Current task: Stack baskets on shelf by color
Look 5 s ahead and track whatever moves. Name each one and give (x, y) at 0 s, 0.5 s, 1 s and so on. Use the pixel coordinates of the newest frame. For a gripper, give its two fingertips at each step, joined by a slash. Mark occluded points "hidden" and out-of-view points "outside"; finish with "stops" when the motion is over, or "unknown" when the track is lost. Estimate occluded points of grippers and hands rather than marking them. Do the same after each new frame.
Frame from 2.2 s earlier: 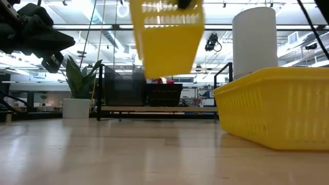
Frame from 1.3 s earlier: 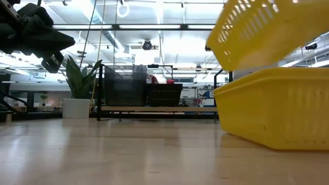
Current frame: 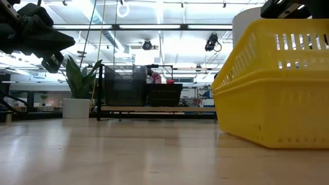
yellow plastic basket: (285, 73) (278, 76) (283, 72) (280, 96) (280, 96) (279, 96) (268, 78) (251, 61) (214, 50) (200, 58) (200, 78)
yellow plastic basket: (282, 104) (275, 104) (280, 104) (280, 104) (280, 104) (279, 103) (269, 85) (253, 67) (213, 53) (199, 61) (200, 80)
yellow plastic basket: (282, 112) (275, 112) (280, 112) (280, 112) (280, 111) (279, 111) (271, 92) (255, 73) (213, 57) (199, 63) (200, 82)
robot's right gripper: outside (319, 42)/(311, 46) outside outside/(322, 27) outside/(293, 62) outside/(319, 106) outside (301, 42)/(297, 44) (225, 33)/(224, 34) (205, 57)/(205, 57) (206, 73)/(205, 73)

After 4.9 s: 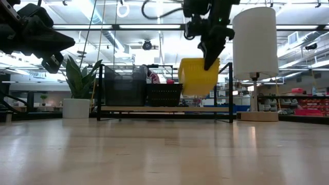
yellow plastic basket: (199, 75) (204, 92) stops
yellow plastic basket: (199, 77) (204, 95) stops
yellow plastic basket: (199, 79) (204, 96) stops
robot's right gripper: (205, 69)/(205, 70) (206, 81)/(205, 82) (200, 53)/(200, 56) (206, 32)/(207, 38) (228, 30)/(229, 38) (238, 42)/(238, 50) (238, 44)/(238, 51) stops

